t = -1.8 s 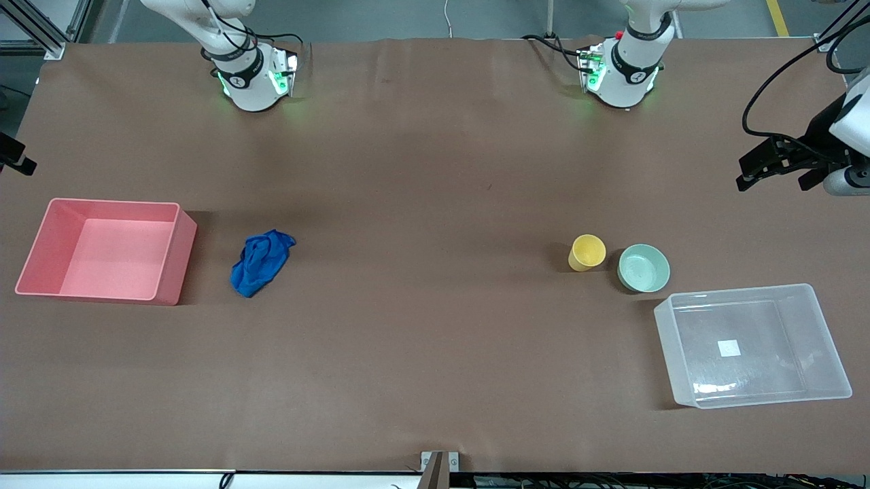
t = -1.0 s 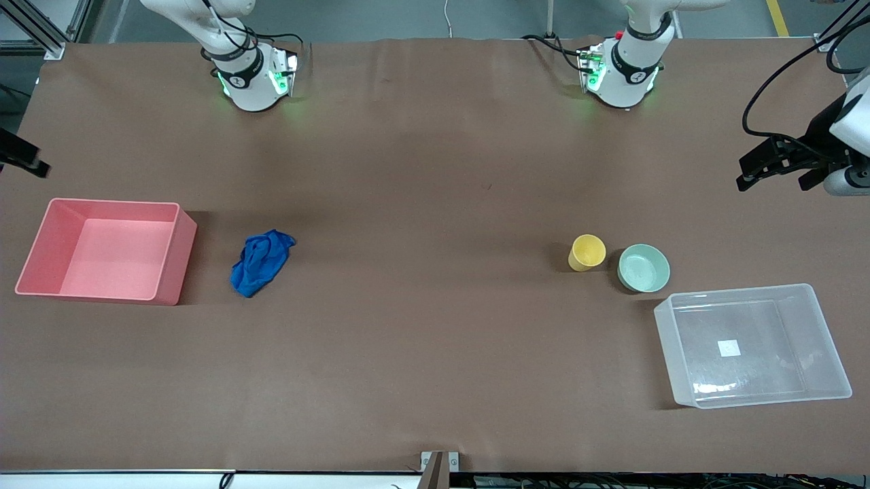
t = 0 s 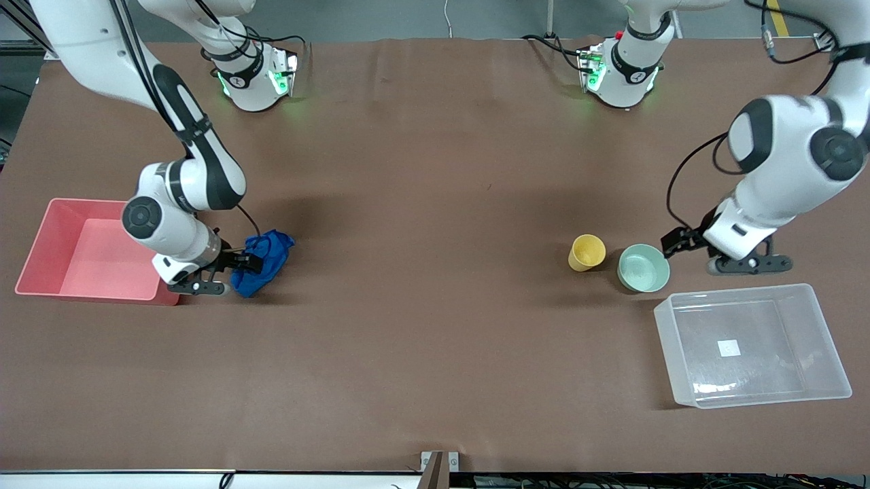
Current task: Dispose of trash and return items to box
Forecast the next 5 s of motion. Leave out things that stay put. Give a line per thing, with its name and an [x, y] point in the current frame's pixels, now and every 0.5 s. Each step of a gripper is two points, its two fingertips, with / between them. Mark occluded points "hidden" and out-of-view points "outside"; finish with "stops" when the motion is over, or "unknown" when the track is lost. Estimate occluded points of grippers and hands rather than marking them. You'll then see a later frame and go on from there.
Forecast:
crumpled blue cloth: [261, 262] [260, 263] [259, 265] [215, 254] [107, 239] [103, 241] [132, 249] stops
mint green bowl: [643, 268] [643, 268] [643, 268] [640, 268] [644, 271] [677, 294] [716, 323] [734, 353] [725, 355] [717, 355] [711, 355]
robot's left gripper: [667, 255]/[707, 254] [649, 273]/[684, 271] [642, 278]/[676, 275] [642, 278]/[664, 276] [659, 276]/[661, 276] [703, 277]/[705, 277] [740, 333]/[742, 334] [757, 361]/[759, 361] [745, 358]/[747, 358] [733, 360]/[748, 361] [729, 321]/[769, 327]
robot's right gripper: [222, 268]/[257, 269] [239, 264]/[259, 265] [248, 267]/[252, 268] [219, 261]/[224, 262] [85, 240]/[90, 240] [88, 251]/[93, 250] [107, 252]/[124, 248] [66, 253]/[105, 251] [19, 214]/[70, 217] outside/[30, 160] outside/[41, 167]

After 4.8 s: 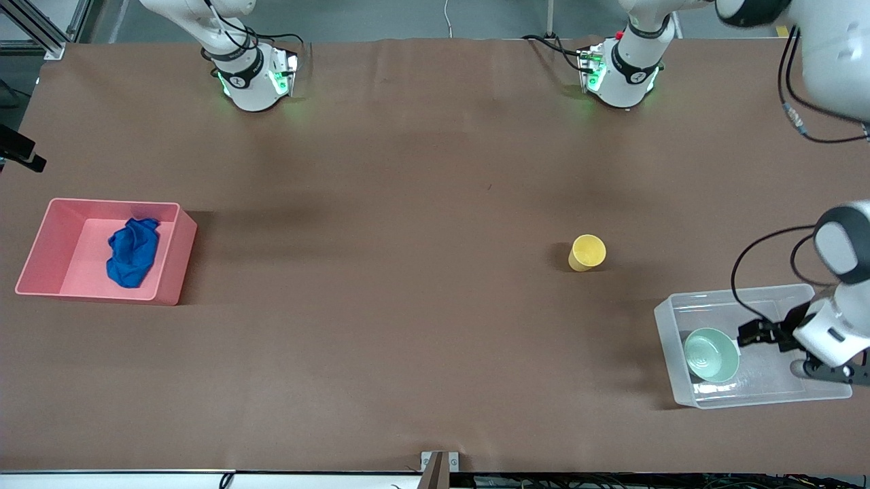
yellow cup: [586, 253] [586, 253] [586, 253] [586, 253] [589, 261] [635, 289] [694, 322] [724, 348] [713, 358] stops
robot's left gripper: [740, 343]/[778, 347] [666, 271]/[703, 277] [606, 257]/[637, 261] [588, 255]/[611, 259] [595, 262]/[597, 263] [637, 284]/[638, 284] [727, 332]/[728, 332] [738, 352]/[739, 353] [731, 363]/[753, 367] [720, 290]/[773, 299] [735, 188]/[796, 197]

